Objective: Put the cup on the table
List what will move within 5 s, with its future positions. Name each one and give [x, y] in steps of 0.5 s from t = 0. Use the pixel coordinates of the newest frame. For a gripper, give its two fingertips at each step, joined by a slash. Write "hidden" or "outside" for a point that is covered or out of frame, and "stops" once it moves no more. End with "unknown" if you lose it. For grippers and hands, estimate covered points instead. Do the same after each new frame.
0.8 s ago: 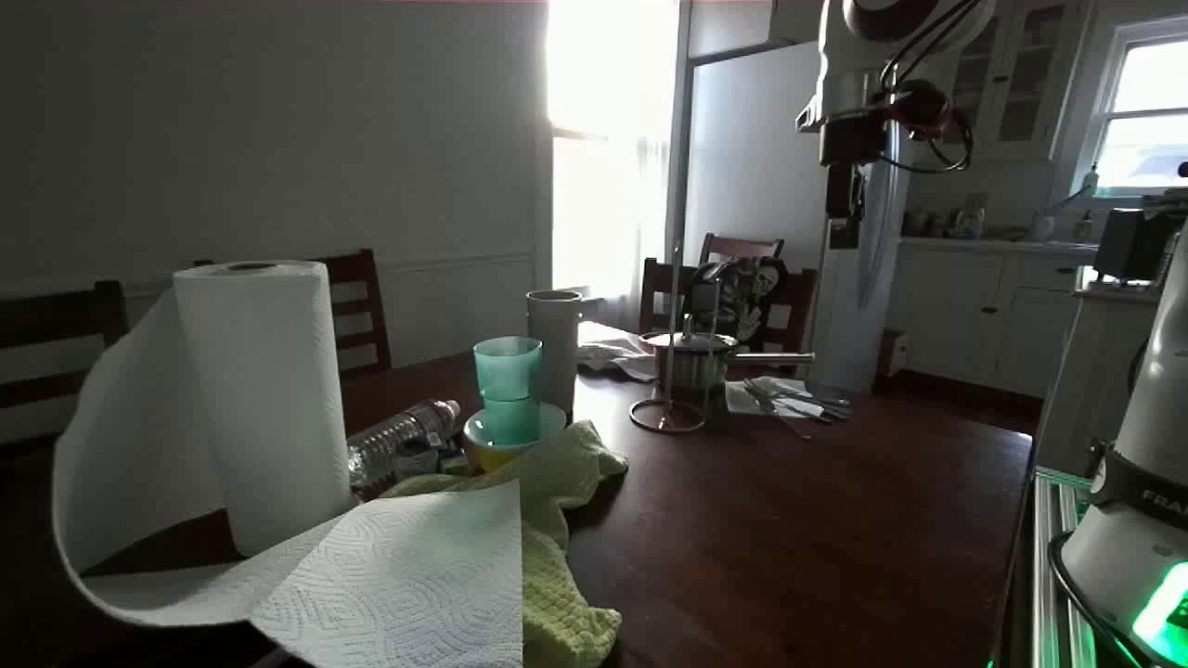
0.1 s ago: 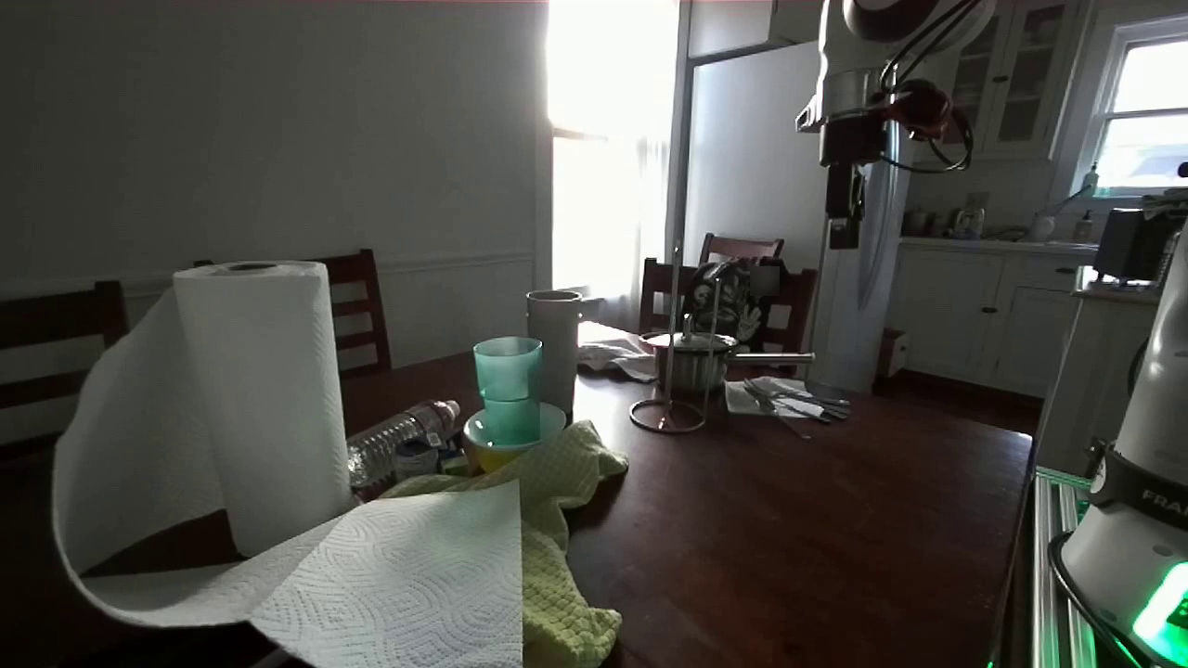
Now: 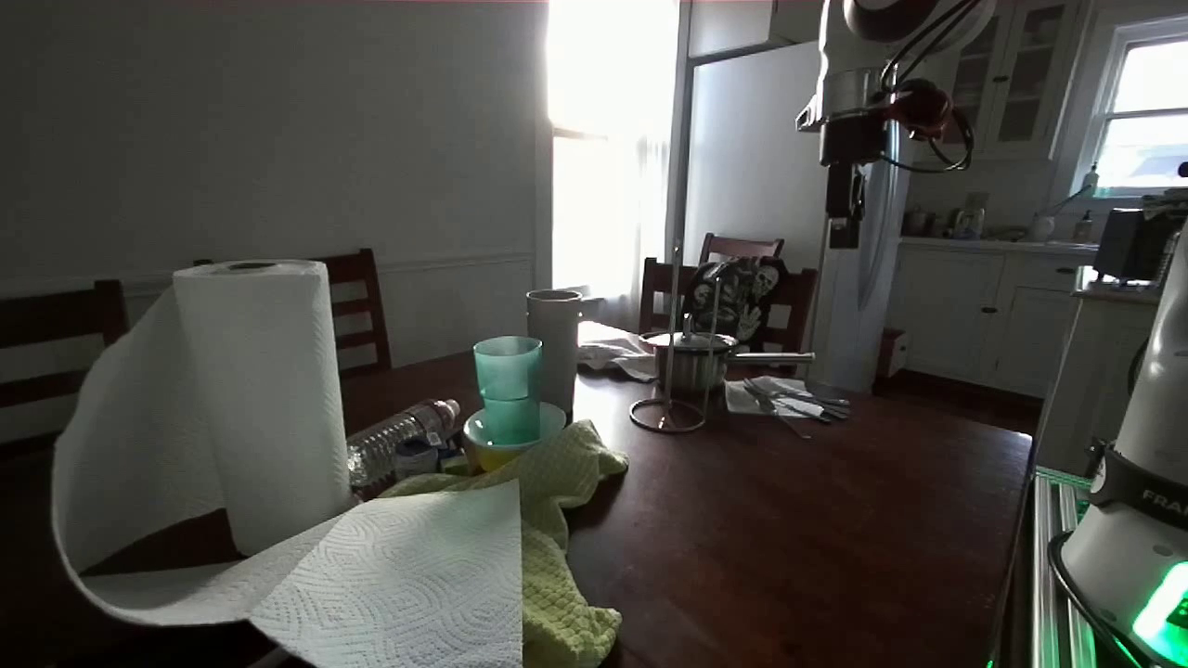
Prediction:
gripper: [849, 248]/[838, 249] [844, 247]/[832, 249] [771, 224]/[747, 229] [708, 214]/[662, 224] [674, 209]/[623, 215] [659, 217]/[608, 222] [592, 278]/[545, 289] [552, 321]/[525, 344] [514, 342]/[493, 366] [501, 357]/[484, 378] [503, 371]/[498, 378]

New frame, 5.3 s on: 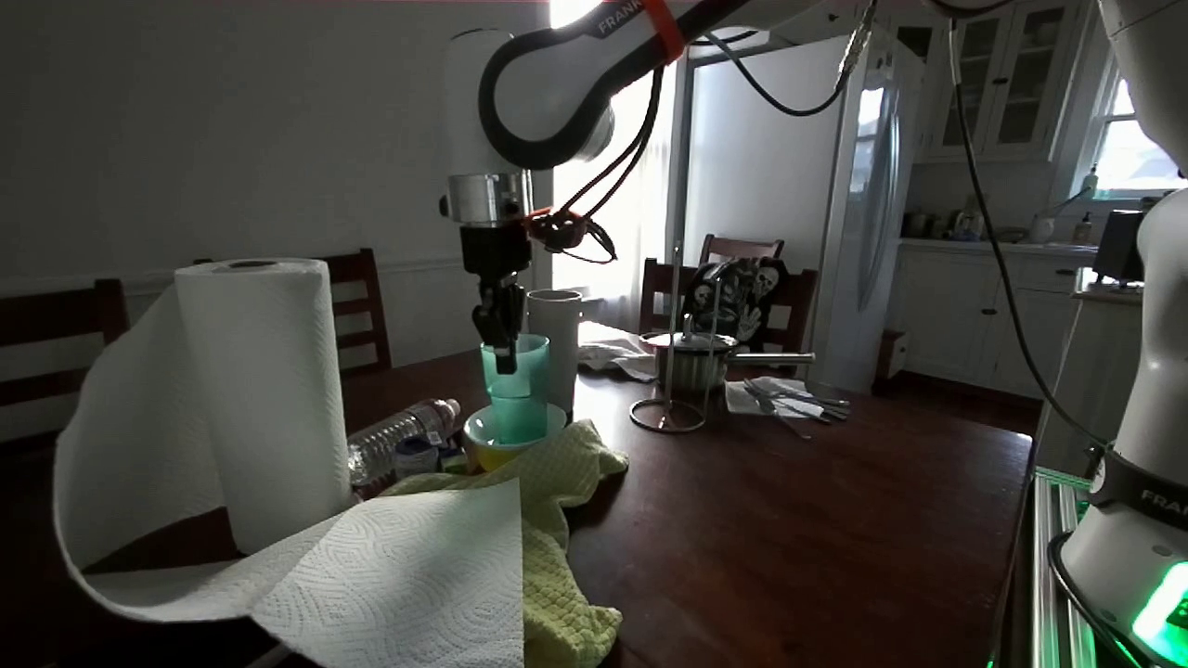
translucent teal plastic cup: [516, 390] [506, 336] [499, 280] [493, 306] [487, 332] [486, 350] [486, 366] [486, 379] stops
gripper: [508, 371]/[507, 372] [495, 313]/[494, 314] [484, 257]/[482, 258] [482, 278]/[480, 279] [467, 310]/[464, 310] [466, 317]/[464, 318] [467, 344]/[465, 345] [469, 358]/[467, 359] [475, 342]/[449, 349] [497, 268]/[445, 276] [532, 196]/[482, 198]

